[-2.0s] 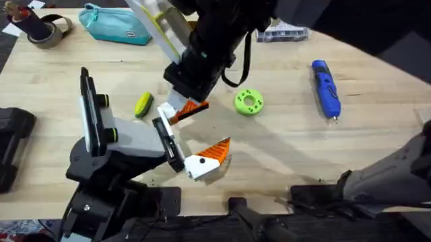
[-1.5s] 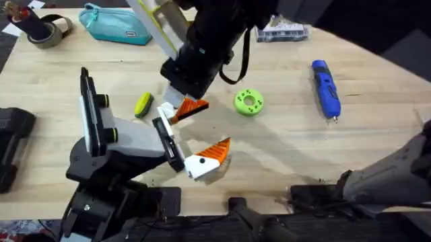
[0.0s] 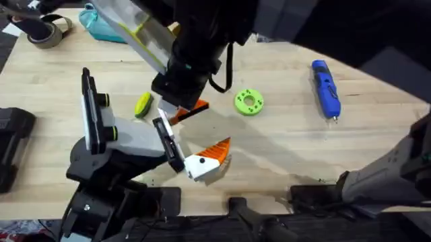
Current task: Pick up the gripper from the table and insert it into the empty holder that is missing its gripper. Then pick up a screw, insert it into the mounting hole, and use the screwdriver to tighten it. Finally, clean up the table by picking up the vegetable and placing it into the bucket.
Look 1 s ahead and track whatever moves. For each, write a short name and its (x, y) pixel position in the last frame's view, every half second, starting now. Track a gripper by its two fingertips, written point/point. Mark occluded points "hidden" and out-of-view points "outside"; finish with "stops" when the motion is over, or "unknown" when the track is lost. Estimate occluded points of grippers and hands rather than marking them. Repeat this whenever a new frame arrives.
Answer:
right gripper: (164, 114)/(172, 118) (165, 114)/(173, 118) (160, 124)/(169, 129)

